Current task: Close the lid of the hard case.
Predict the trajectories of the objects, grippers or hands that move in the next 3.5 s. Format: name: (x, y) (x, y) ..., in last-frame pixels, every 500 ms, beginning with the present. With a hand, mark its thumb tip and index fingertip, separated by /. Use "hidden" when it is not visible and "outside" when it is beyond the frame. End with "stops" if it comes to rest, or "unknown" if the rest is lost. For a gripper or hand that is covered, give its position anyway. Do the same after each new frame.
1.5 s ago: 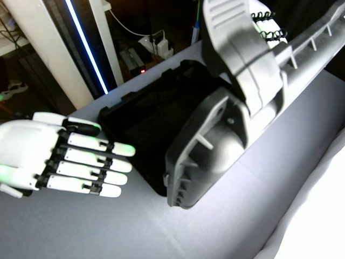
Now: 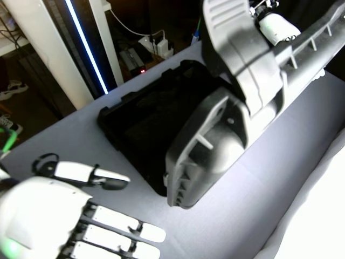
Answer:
black hard case lid: (252, 105) (251, 103) (249, 100) (217, 91) (180, 97) (180, 101) (179, 106) (178, 108)
left robot hand: (128, 182)/(164, 236) (153, 172)/(197, 222) (163, 171)/(207, 215) (143, 141)/(201, 182) (116, 117)/(175, 143) (109, 115)/(161, 138) (97, 116)/(146, 143) (99, 120)/(143, 145)
right robot hand: (257, 57)/(303, 81) (266, 61)/(317, 87) (269, 63)/(325, 89) (259, 51)/(306, 77) (236, 40)/(277, 64) (226, 39)/(264, 63) (222, 41)/(257, 58) (226, 41)/(266, 49)

